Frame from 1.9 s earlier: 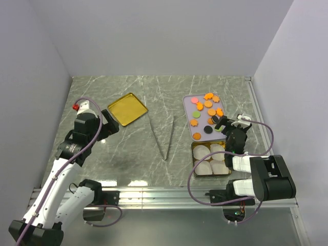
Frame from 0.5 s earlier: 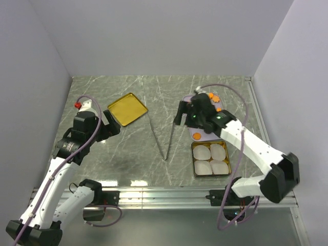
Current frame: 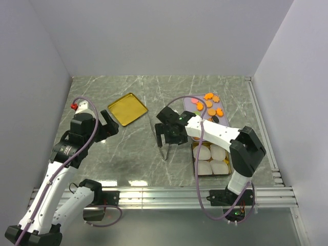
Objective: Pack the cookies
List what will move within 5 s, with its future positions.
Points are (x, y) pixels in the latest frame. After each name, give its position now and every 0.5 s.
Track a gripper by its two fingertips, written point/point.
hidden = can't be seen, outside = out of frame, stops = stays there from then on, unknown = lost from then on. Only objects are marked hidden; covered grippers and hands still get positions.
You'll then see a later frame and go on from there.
metal tongs: (162, 136) (162, 136) (162, 136) (162, 135) (164, 130) (181, 117) (210, 118) (217, 121) (218, 124) stops
robot's right gripper: (161, 146)/(178, 144) (158, 153)/(174, 150) (155, 148)/(171, 145) (157, 145)/(170, 144) (159, 145)/(169, 145) (171, 128)/(181, 128) (205, 126)/(216, 128) (214, 132)/(224, 134) (215, 132)/(224, 135) (213, 130)/(222, 133) (213, 130)/(221, 133)

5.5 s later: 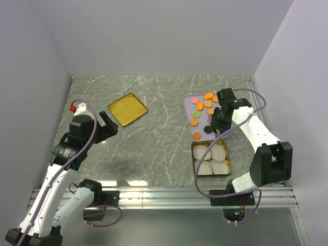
metal tongs: (216, 125) (216, 124) (217, 121) (218, 116) (220, 117) (223, 136) (218, 153) (215, 158) (215, 158) (216, 151) (216, 132)
black sandwich cookie: hidden hidden hidden (215, 111) (217, 109) (218, 127) (210, 142) (206, 150) (203, 154) stops
robot's right gripper: (212, 131)/(220, 133) (213, 129)/(219, 131) (213, 127)/(219, 129) (214, 123)/(220, 125) (218, 123)/(225, 125) (222, 146)/(228, 148) (217, 161)/(223, 163) (215, 166)/(222, 168) (214, 166)/(222, 168) (215, 159)/(222, 161) (215, 138)/(223, 141)

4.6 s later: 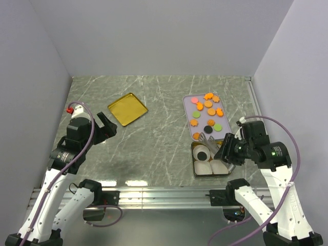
metal tongs: (216, 150) (216, 129) (217, 122) (215, 118) (212, 113) (212, 111) (211, 110) (213, 106) (221, 108) (231, 123) (231, 138)
round orange cookie: (212, 112) (212, 112) (212, 112) (212, 112) hidden hidden hidden (211, 103) (218, 102) (228, 114) (226, 127)
robot's right gripper: (215, 157)/(222, 160) (215, 137)/(222, 139) (214, 129)/(222, 132) (211, 125)/(219, 127) (208, 119)/(216, 121) (207, 116)/(215, 118) (208, 117)/(214, 118) (212, 113)/(218, 114) (220, 115)/(226, 117) (230, 133)/(237, 135) (227, 147)/(233, 150)

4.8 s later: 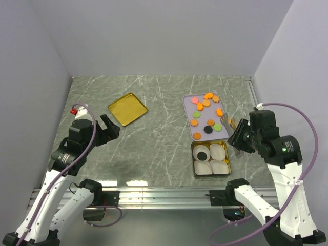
metal tongs: (233, 133) (227, 149) (225, 158) (225, 158) (225, 155) (225, 145) (205, 138) (200, 129) (199, 129) (198, 128) (198, 120)
round orange cookie: (229, 121) (222, 138) (218, 149) (217, 151) stops
orange flower-shaped cookie: (194, 122) (194, 122) (194, 122) (194, 122) (194, 122) (194, 122) (194, 122) (194, 122) (194, 122) (194, 122) (195, 115)
robot's right gripper: (229, 140)/(236, 143) (224, 156)/(230, 160) (223, 165)/(229, 169) (222, 165)/(230, 170) (223, 162)/(231, 166) (221, 152)/(229, 157) (201, 143)/(209, 145) (196, 136)/(205, 138) (196, 137)/(204, 138) (195, 135)/(201, 136) (195, 129)/(201, 130)

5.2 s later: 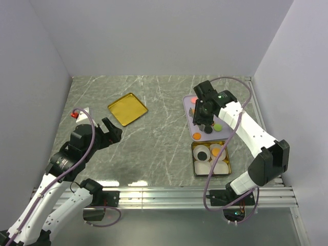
metal tongs: (198, 117) (204, 111) (214, 133) (216, 151) (215, 160) (216, 159) (214, 155) (213, 149) (213, 142) (213, 139) (215, 151)
black sandwich cookie: (202, 156) (202, 156) (202, 156) (202, 156) (202, 156) (202, 156) (202, 154) (202, 149) (203, 143) (202, 138) (202, 138)
round orange cookie: (216, 152) (216, 152) (216, 152) (216, 152) (216, 152) (217, 152) (216, 150) hidden hidden hidden (216, 135)
orange flower-shaped cookie: (195, 111) (201, 104) (207, 121) (207, 137) (205, 147) (209, 148) (208, 146) (208, 140) (209, 133) (207, 129) (207, 142)
orange fish-shaped cookie: hidden (199, 106) (199, 106) (199, 106) (199, 106) (199, 106) (199, 106) (200, 104) (201, 99) (201, 96) (201, 96)
gold tin with paper cups: (211, 159) (211, 159) (211, 159) (211, 159) (211, 159) (211, 159) (210, 157) (211, 152) (212, 145) (211, 141) (211, 141)
lavender cookie tray: (207, 117) (207, 117) (207, 117) (207, 117) (207, 117) (207, 117) (207, 117) (207, 115) (206, 110) (206, 106) (206, 106)
robot's left gripper: (104, 136)/(121, 130) (103, 136)/(120, 130) (96, 133)/(112, 125) (97, 131)/(113, 124) (96, 131)/(112, 124) (97, 131)/(114, 125) stops
robot's right gripper: (196, 124)/(202, 125) (203, 119)/(209, 120) (215, 138)/(222, 140) (217, 164)/(223, 165) (216, 173)/(221, 174) (217, 169)/(222, 171) (212, 162)/(218, 164) (209, 156)/(215, 158) (211, 144)/(217, 146) (212, 142)/(217, 144) (215, 159)/(220, 161)

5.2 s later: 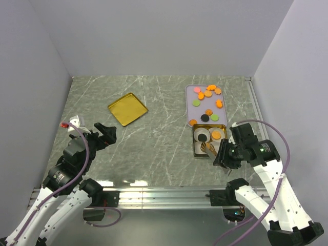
metal tongs: (215, 156) (215, 156) (213, 132) (208, 109) (204, 98) (202, 98) (202, 98) (202, 93) (206, 88) (217, 105) (225, 126)
orange fish-shaped cookie: (201, 96) (201, 96) (201, 96) (201, 96) (201, 96) hidden hidden hidden (207, 82) (213, 97) (221, 116)
robot's right gripper: (214, 164)/(221, 166) (213, 162)/(222, 165) (211, 138)/(220, 141) (205, 113)/(213, 116) (199, 102)/(206, 104) (198, 103)/(205, 106) (198, 103)/(204, 105) (197, 101)/(202, 102) (200, 95)/(205, 97) (214, 106)/(220, 108) (223, 145)/(228, 147)

